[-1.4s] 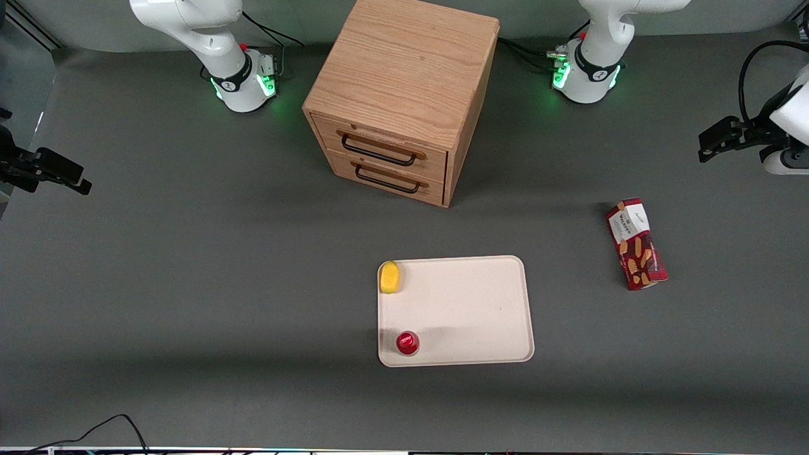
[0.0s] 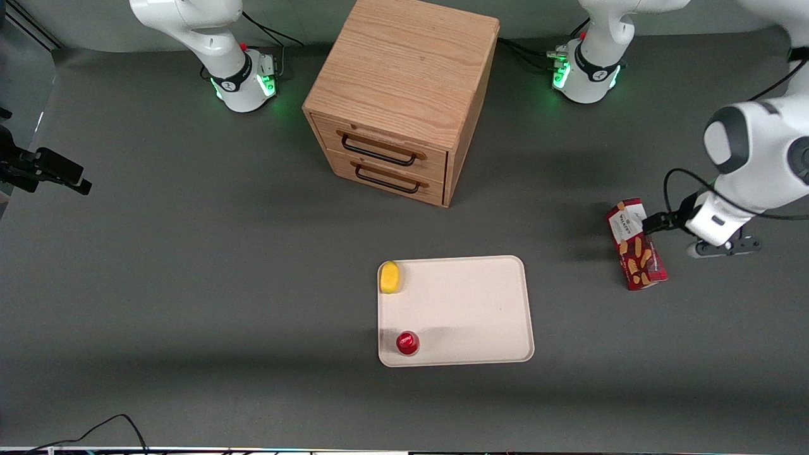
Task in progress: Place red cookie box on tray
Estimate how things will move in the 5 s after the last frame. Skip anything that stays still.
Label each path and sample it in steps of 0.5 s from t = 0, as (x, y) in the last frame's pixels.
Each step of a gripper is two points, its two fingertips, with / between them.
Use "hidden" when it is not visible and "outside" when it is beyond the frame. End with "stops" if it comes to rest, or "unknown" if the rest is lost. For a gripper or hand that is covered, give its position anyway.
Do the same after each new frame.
red cookie box: (636, 244) (636, 244) (635, 242) (660, 214) (699, 174) (614, 227) (530, 280) (510, 295) (507, 300) stops
right gripper: (643, 220)/(646, 233) (633, 241)/(640, 256) (635, 240)/(644, 258) (660, 213)/(670, 233) (696, 174)/(708, 197) (609, 229)/(624, 240) (522, 283)/(540, 283) (502, 298)/(520, 295) (498, 303)/(517, 299) (514, 265)/(524, 271) (583, 209)/(587, 224)

